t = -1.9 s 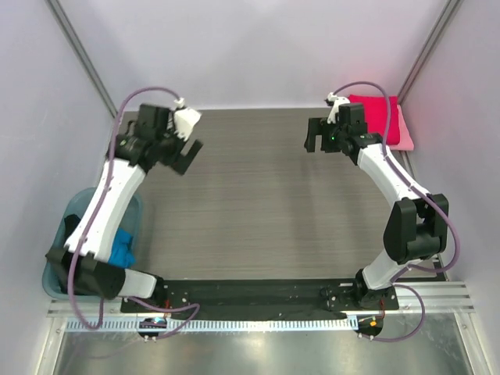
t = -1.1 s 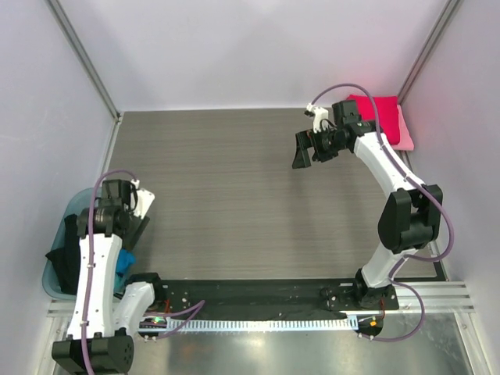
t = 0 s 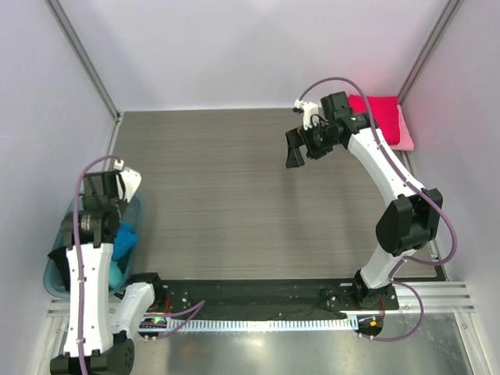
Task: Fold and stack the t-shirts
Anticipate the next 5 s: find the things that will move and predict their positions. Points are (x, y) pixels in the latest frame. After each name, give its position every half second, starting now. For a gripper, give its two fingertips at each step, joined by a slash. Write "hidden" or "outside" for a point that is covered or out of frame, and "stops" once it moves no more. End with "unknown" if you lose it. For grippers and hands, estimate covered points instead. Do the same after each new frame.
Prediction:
blue t-shirt: (113, 237) (122, 176) (226, 165) (234, 184) (236, 189) (235, 188) (239, 181) (248, 167) (259, 167) (267, 172) (269, 171)
robot's left gripper: (99, 218)/(99, 218) (87, 132)/(87, 132) (213, 145)/(213, 145) (242, 161)/(248, 164) (190, 132)/(211, 139) (151, 154)/(172, 155) (144, 156)/(165, 156) (143, 152)/(162, 154) (194, 180)/(207, 191) (243, 207)/(249, 216) (248, 200)/(255, 209)
robot's right gripper: (287, 166)/(306, 156) (293, 146)/(316, 139) (300, 151)/(322, 137) (309, 184)/(324, 164) (271, 212)/(271, 192) (253, 212)/(252, 197) (247, 191)/(247, 191) (234, 62)/(234, 62) (281, 111)/(281, 111) (302, 113)/(302, 113) (310, 115)/(310, 115)

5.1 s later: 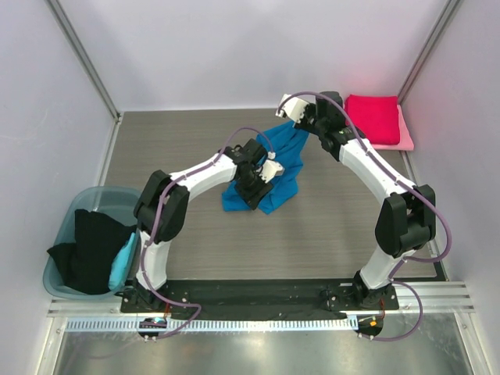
blue t-shirt: (270, 171) (270, 170) (271, 171) (272, 171) (273, 170) (274, 169) (268, 175) (251, 185) (254, 198) (262, 194) (262, 194)
robot's left gripper: (249, 200)/(255, 208) (250, 203)/(255, 209) (245, 199)/(245, 200) (251, 208)/(255, 214) (252, 204)/(256, 210) (259, 203)/(259, 203) (204, 156)/(204, 156) (184, 172)/(184, 172) (196, 184)/(197, 185) (193, 170)/(199, 175) (197, 202)/(204, 211)
robot's right gripper: (310, 115)/(310, 115) (312, 115)/(312, 115) (313, 115)/(313, 115) (313, 114)/(313, 114) (317, 114)/(317, 114) (317, 114)/(317, 114) (325, 111)/(325, 111) (338, 134)/(338, 134) (329, 147)/(329, 147) (331, 133)/(331, 133) (328, 138)/(328, 138)

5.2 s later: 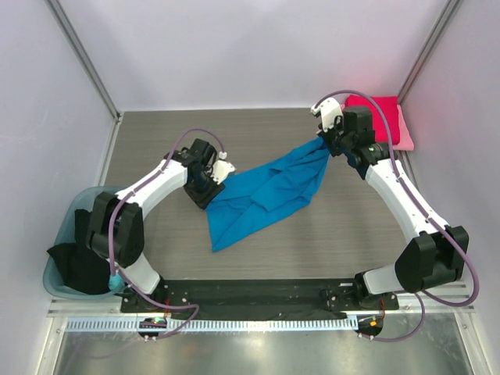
blue t-shirt: (262, 195) (262, 195) (262, 195) (262, 195) (262, 195) (258, 194) (243, 178) (248, 188) (254, 199) (255, 205) (255, 205)
robot's left gripper: (199, 200)/(205, 208) (202, 201)/(204, 203) (201, 199)/(202, 200) (200, 204)/(200, 204) (197, 202)/(200, 206) (199, 205)/(199, 205) (161, 142)/(161, 142) (123, 116)/(123, 116) (178, 129)/(178, 129) (190, 135)/(190, 135) (186, 144)/(186, 144)
robot's right gripper: (329, 139)/(329, 139) (329, 139)/(329, 139) (329, 139)/(329, 139) (328, 141)/(328, 141) (329, 141)/(329, 141) (329, 141)/(329, 141) (346, 125)/(346, 125) (370, 120)/(370, 120) (333, 164)/(333, 164) (322, 150)/(331, 143) (312, 241)/(313, 230)

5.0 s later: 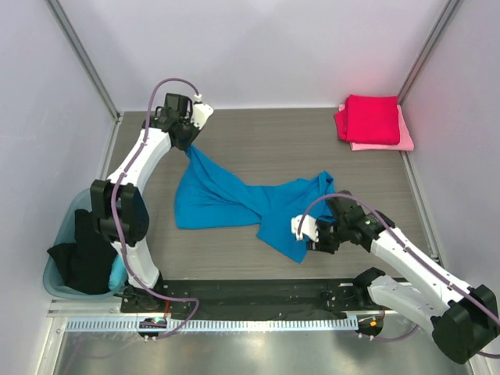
blue t-shirt: (255, 205) (255, 205) (255, 205) (252, 203) (247, 186) (250, 157) (266, 148) (273, 170) (254, 207) (246, 212) (252, 184)
robot's left gripper: (186, 144)/(186, 144) (184, 148)/(184, 148) (182, 150)/(182, 150) (181, 150)/(181, 150) (169, 124)/(169, 124) (146, 91)/(146, 91) (110, 96)/(110, 96) (51, 90)/(51, 90) (146, 112)/(146, 112) (188, 131)/(188, 131) (188, 109)/(188, 109)
robot's right gripper: (312, 248)/(311, 237) (303, 259)/(300, 248) (298, 264)/(295, 253) (297, 255)/(297, 255) (315, 147)/(315, 147) (354, 77)/(354, 77) (415, 75)/(415, 75) outside (361, 100)/(361, 100) (326, 137)/(326, 137) (325, 95)/(325, 95)

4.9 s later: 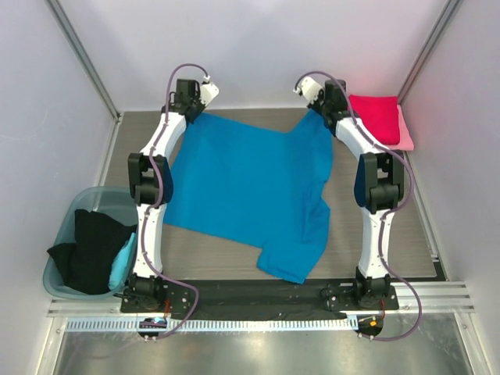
blue t-shirt: (252, 188) (252, 165) (259, 147) (283, 148) (263, 176) (250, 201) (251, 188) (254, 175) (253, 176) (252, 178) (252, 185)
robot's left gripper: (189, 112)/(189, 112) (183, 99)/(183, 99) (158, 77)/(158, 77) (112, 119)/(112, 119) (97, 84)/(97, 84) (173, 117)/(173, 117) (185, 116)/(185, 116) (182, 111)/(182, 111) (176, 117)/(176, 117) (175, 116)/(175, 116) (174, 125)/(174, 125)
robot's right gripper: (326, 103)/(326, 103) (323, 92)/(323, 92) (353, 55)/(353, 55) (404, 97)/(404, 97) (443, 55)/(443, 55) (327, 114)/(327, 114) (324, 99)/(324, 99) (318, 98)/(318, 98) (323, 108)/(323, 108) (327, 115)/(327, 115) (324, 134)/(324, 134)

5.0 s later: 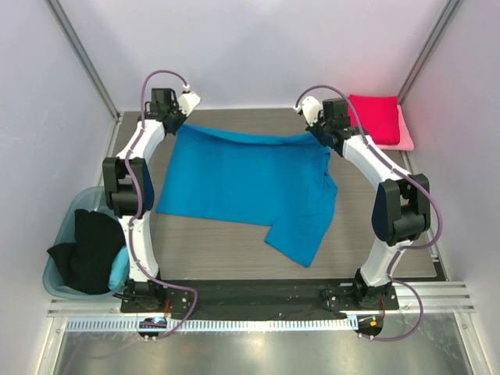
robot's left gripper: (174, 125)/(174, 125) (172, 135)/(172, 135) (172, 151)/(172, 151) (168, 158)/(172, 163) (162, 117)/(172, 122) (164, 135)/(173, 137) (174, 135)/(177, 135) (188, 140)/(191, 140) (186, 142)/(189, 143) (185, 144)/(188, 145) (184, 146)/(187, 146)
robot's right gripper: (323, 134)/(323, 134) (324, 147)/(324, 147) (316, 163)/(316, 163) (314, 178)/(316, 175) (315, 146)/(322, 141) (331, 143)/(337, 141) (321, 139)/(327, 136) (314, 141)/(320, 138) (322, 141)/(326, 140) (329, 141)/(329, 141) (330, 147)/(331, 147)

